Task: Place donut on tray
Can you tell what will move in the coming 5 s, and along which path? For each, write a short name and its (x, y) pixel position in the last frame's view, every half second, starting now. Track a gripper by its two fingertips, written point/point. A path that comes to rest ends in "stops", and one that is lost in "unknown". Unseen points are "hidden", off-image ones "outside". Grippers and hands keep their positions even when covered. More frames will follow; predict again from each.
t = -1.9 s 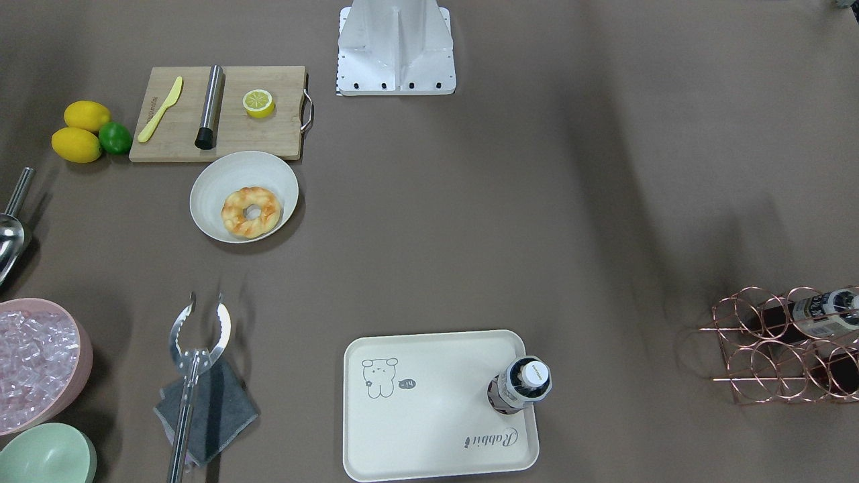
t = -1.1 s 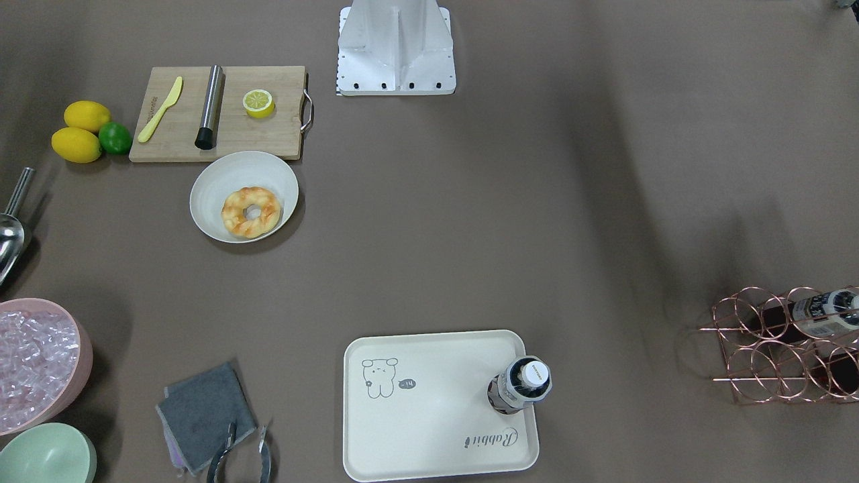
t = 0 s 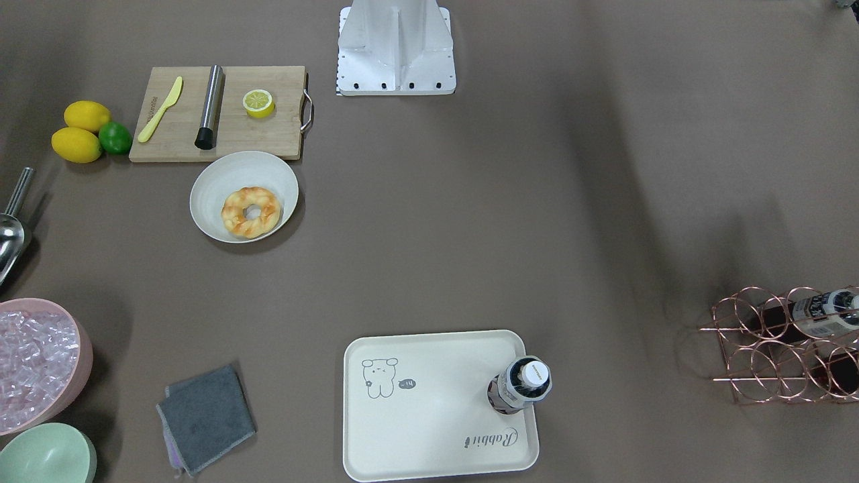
black robot gripper: outside outside outside outside outside outside outside (82, 186)/(78, 198) (154, 190)/(150, 205) (212, 195)/(208, 210) (213, 203)/(211, 211)

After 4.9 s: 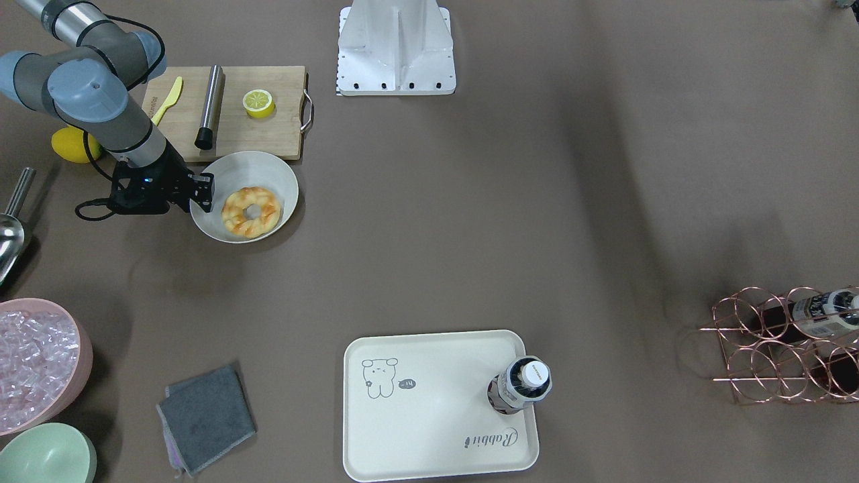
white plate: (244, 197) (269, 215) (295, 232) (326, 264) (369, 323) (406, 371) (413, 375) (421, 379) stops
golden donut: (251, 212) (274, 232) (296, 251) (325, 284) (366, 343) (400, 391) (408, 395) (416, 399) stops
black robot gripper: (211, 201)/(208, 209) (230, 211)/(227, 219) (250, 220)/(246, 228) (279, 244)/(274, 252) (326, 295)/(319, 304) (367, 337)/(359, 345) (385, 337)/(375, 348) (402, 337)/(392, 350) (394, 328)/(384, 343) (314, 294)/(307, 309) outside

